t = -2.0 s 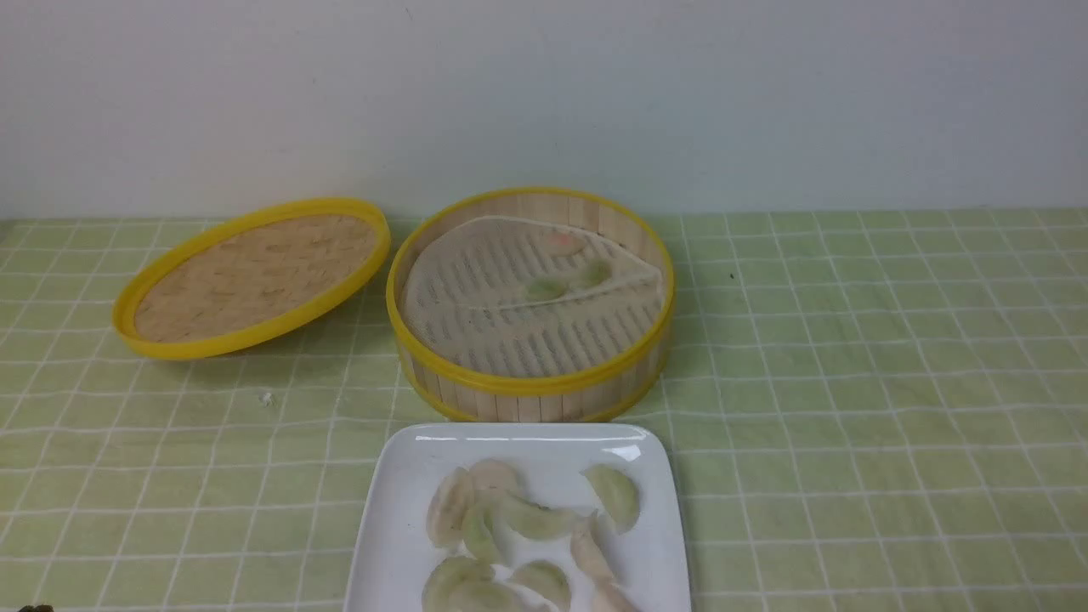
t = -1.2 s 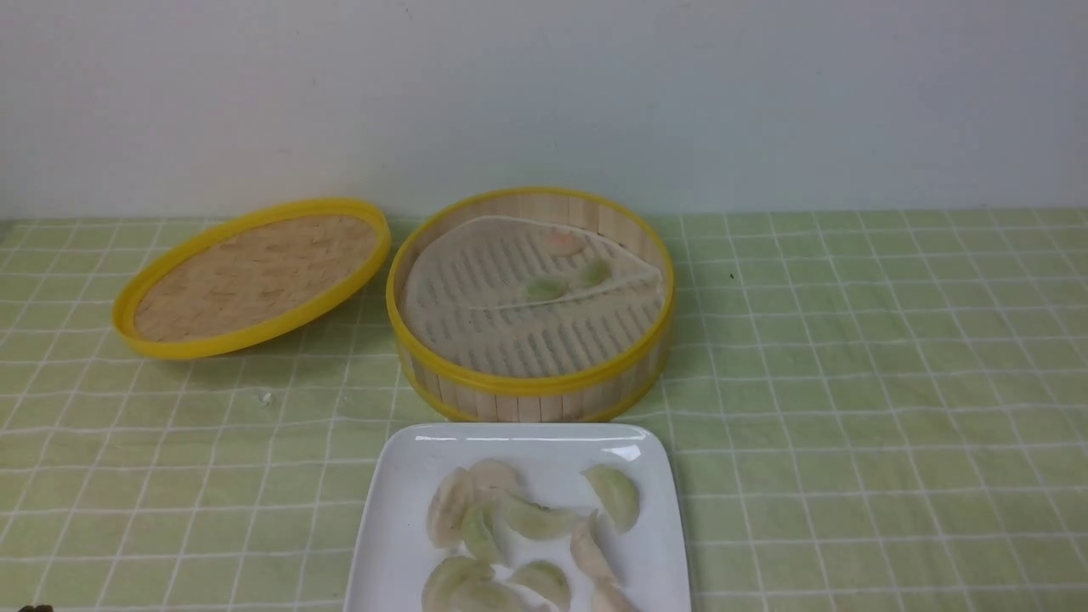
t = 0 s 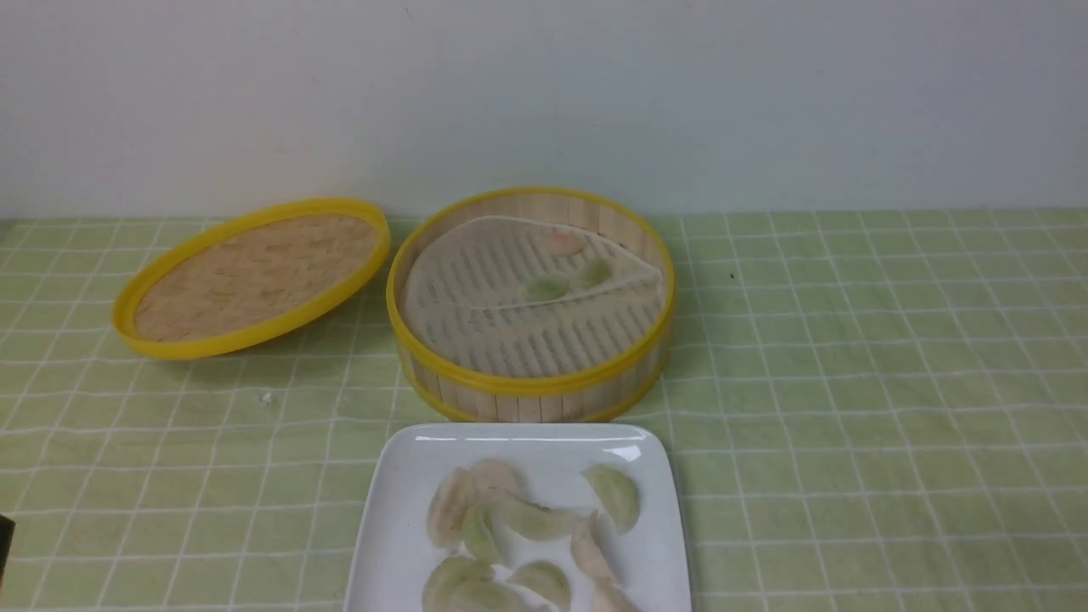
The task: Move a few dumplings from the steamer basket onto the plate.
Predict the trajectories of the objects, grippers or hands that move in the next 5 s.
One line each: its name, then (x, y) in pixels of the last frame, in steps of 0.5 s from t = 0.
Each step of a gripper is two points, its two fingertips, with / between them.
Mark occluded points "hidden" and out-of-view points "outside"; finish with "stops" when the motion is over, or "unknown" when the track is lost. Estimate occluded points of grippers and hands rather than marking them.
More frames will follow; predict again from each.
green dumpling: (544, 289) (544, 289) (544, 289) (544, 289) (544, 289) (544, 289) hidden hidden hidden (547, 468) (552, 495)
robot's left gripper: outside outside (35, 270)/(35, 270) (403, 235)/(403, 235) (517, 240)/(523, 243) (548, 265)/(585, 292) (559, 283)/(570, 290) (558, 237)/(569, 244) (540, 308)/(553, 314) (577, 451)/(589, 458) (558, 431)/(589, 447)
robot's right gripper: outside outside outside (997, 266)/(997, 266) (999, 265)/(999, 265) (999, 263)/(999, 263) (998, 272)/(998, 272) (998, 276)/(998, 276) (998, 276)/(998, 276) (994, 272)/(994, 272) (873, 116)/(874, 116)

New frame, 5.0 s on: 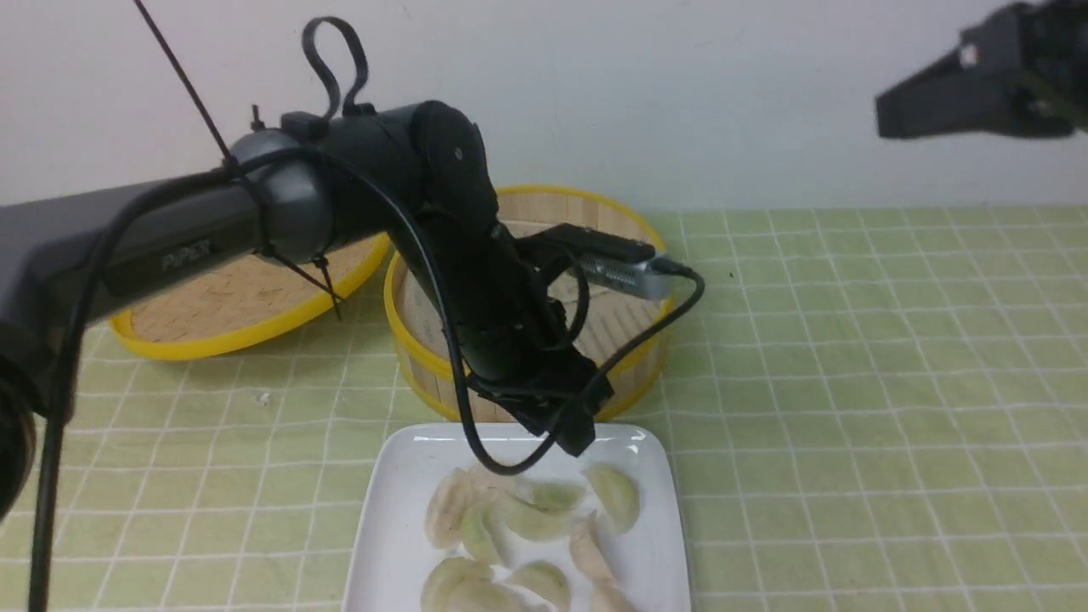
green dumpling: hidden (595, 272) (595, 272) (595, 272) (595, 272) hidden (640, 303) (651, 539) hidden (588, 603) (588, 603)
robot's left gripper: (558, 431)/(589, 447) (393, 349)/(393, 349) (294, 417)/(294, 417) (217, 444)/(217, 444) (207, 456)/(207, 456) (207, 456)/(207, 456) (211, 442)/(211, 442) (215, 423)/(215, 423) (215, 422)/(215, 422) (285, 284)/(285, 284) (533, 173)/(533, 173)
robot's right gripper: (873, 116)/(874, 116) (677, 137)/(681, 136) (585, 227)/(628, 221) (565, 269)/(612, 258) (565, 283)/(599, 271) (594, 201)/(628, 188) (622, 235)/(661, 219) (585, 582)/(620, 549) (539, 602)/(585, 564) (568, 488)/(610, 444) (757, 247)/(757, 246)

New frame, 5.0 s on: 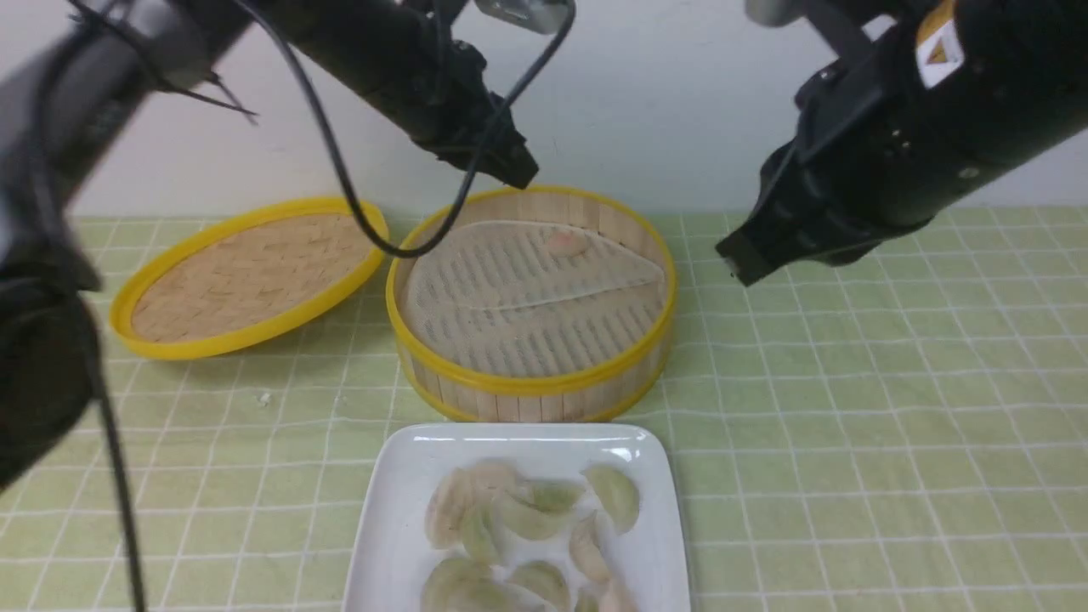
pink dumpling: (563, 243) hidden hidden hidden hidden (559, 216) hidden hidden hidden hidden (554, 116)
robot's left gripper: (533, 173)/(533, 173) (574, 223)/(574, 223) (569, 246)/(595, 277) (563, 215)/(592, 251) (571, 247)/(572, 249) (551, 169)/(551, 169) (552, 179)/(554, 181) (548, 203)/(571, 234) (556, 210)/(570, 227) (552, 207)/(561, 218) (541, 121)/(553, 132)
robot's right gripper: (757, 247)/(757, 246) (785, 228)/(785, 228) (784, 229)/(784, 229) (784, 229)/(784, 229) (784, 229)/(784, 229) (778, 234)/(778, 234) (760, 245)/(760, 245) (751, 250)/(751, 250) stops

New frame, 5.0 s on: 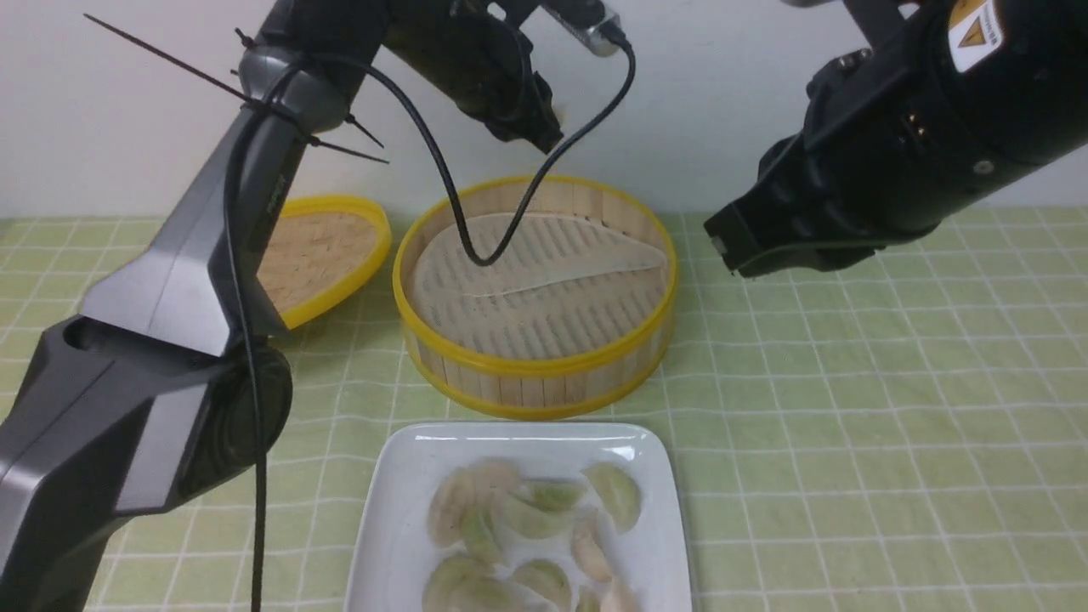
pink dumpling: (554, 116) (522, 70) hidden hidden hidden hidden hidden hidden hidden hidden hidden
robot's left gripper: (541, 121)/(553, 132) (525, 53)/(542, 61) (447, 172)/(467, 182) (469, 477)/(488, 494) (495, 551)/(512, 566) outside outside (406, 603)/outside (420, 377)/(420, 377) (285, 453)/(285, 453) (279, 454)/(279, 454)
robot's right gripper: (746, 253)/(746, 253) (753, 246)/(753, 246) (776, 228)/(776, 228) (880, 352)/(880, 352) (890, 474)/(890, 474) (880, 469)/(880, 469) (877, 463)/(877, 463) (877, 448)/(877, 448) outside outside outside

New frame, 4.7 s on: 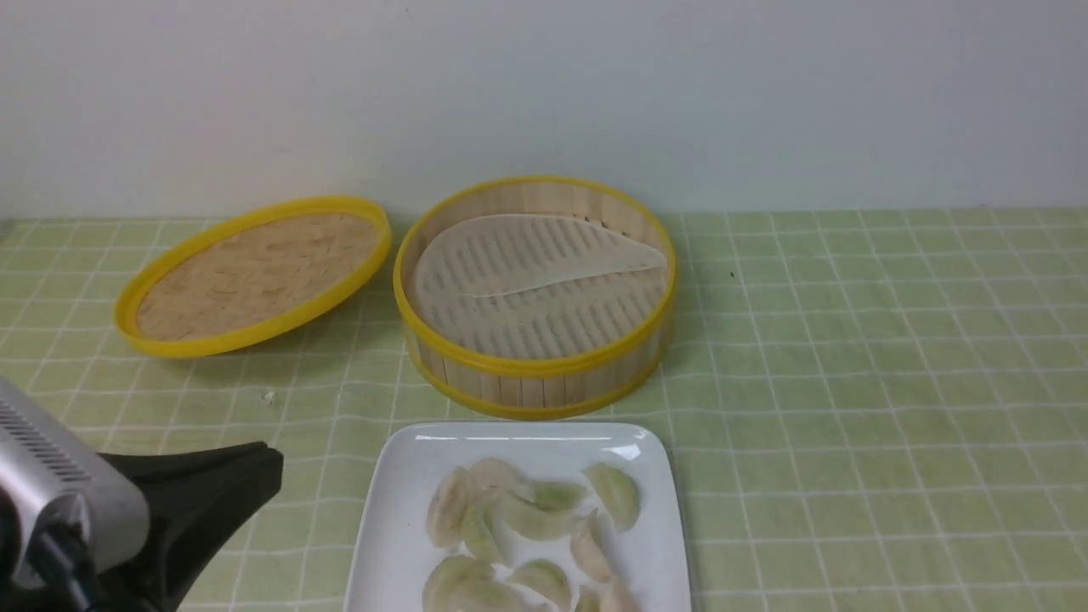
robot's left gripper: (278, 478)/(278, 478) (279, 454)/(279, 454) (277, 454)/(277, 454) (75, 553)/(75, 553) outside stops

